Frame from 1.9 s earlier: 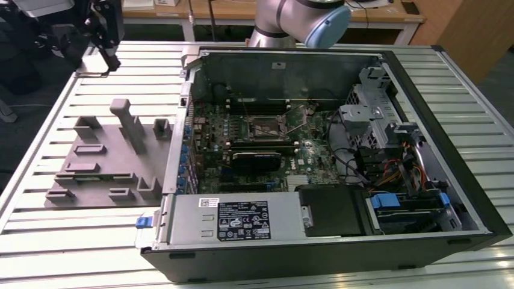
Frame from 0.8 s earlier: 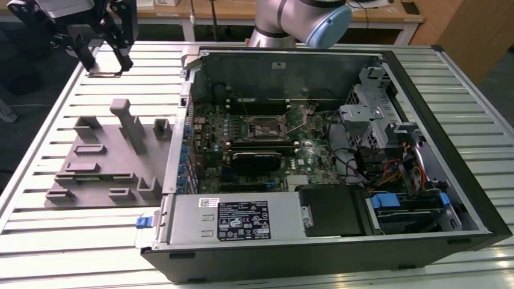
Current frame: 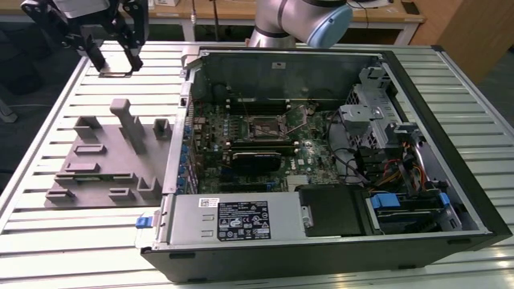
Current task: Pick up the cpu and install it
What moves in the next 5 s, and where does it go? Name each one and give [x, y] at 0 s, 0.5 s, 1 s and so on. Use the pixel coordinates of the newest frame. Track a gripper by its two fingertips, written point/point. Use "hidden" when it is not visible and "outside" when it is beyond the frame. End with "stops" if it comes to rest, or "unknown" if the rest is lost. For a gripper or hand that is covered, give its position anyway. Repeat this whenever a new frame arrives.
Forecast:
silver square CPU: [117, 66] [123, 66] [129, 66] [134, 66] [139, 66] [145, 66] [150, 66] [154, 66] [159, 66] [165, 66] [170, 66]
gripper: [136, 67]/[106, 68] [142, 68]/[112, 68] [148, 68]/[117, 68] [153, 68]/[122, 68] [158, 68]/[128, 68] [163, 68]/[133, 68] [168, 68]/[138, 68] [172, 68]/[142, 68] [177, 68]/[147, 68] [182, 68]/[152, 68] [187, 68]/[157, 68]

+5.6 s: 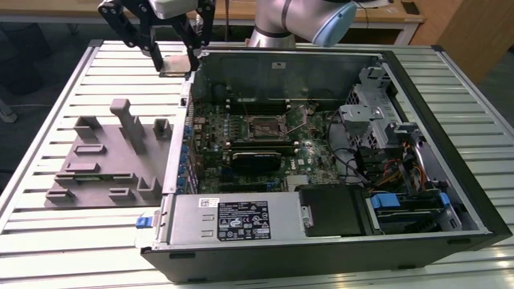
silver square CPU: [176, 66] [181, 66] [186, 66] [193, 66] [199, 66] [207, 66] [213, 68] [218, 72] [224, 76] [228, 79] [231, 83]
gripper: [193, 68]/[163, 68] [198, 68]/[168, 68] [203, 68]/[174, 68] [209, 68]/[179, 68] [215, 68]/[186, 68] [223, 68]/[193, 69] [229, 71]/[200, 71] [235, 74]/[206, 74] [239, 77]/[211, 77] [243, 81]/[215, 81] [246, 85]/[218, 84]

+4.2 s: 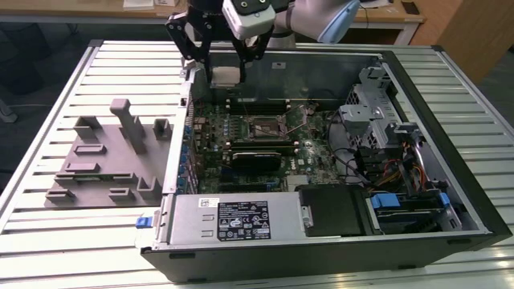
silver square CPU: [226, 77] [229, 81] [231, 84] [233, 88] [234, 91] [235, 94] [236, 97] [237, 101] [238, 103] [241, 105] [244, 105]
gripper: [241, 79]/[213, 79] [244, 82]/[217, 82] [246, 86]/[219, 86] [247, 90]/[220, 89] [248, 93]/[222, 93] [249, 96]/[222, 95] [250, 99]/[224, 99] [251, 102]/[225, 102] [251, 106]/[226, 105] [253, 108]/[228, 107] [256, 108]/[232, 107]

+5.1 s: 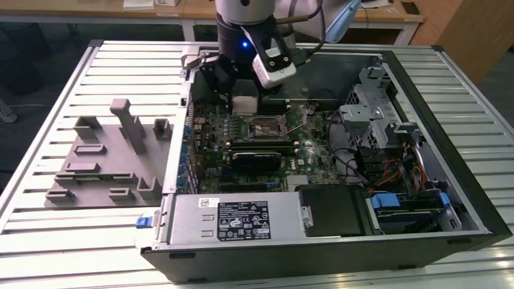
silver square CPU: [244, 105] [249, 106] [253, 107] [257, 107] [260, 107] [263, 107] stops
gripper: [257, 108]/[233, 107] [261, 109]/[237, 108] [265, 109]/[241, 109] [269, 110]/[245, 109] [273, 110]/[249, 109] [274, 109]/[251, 109] stops

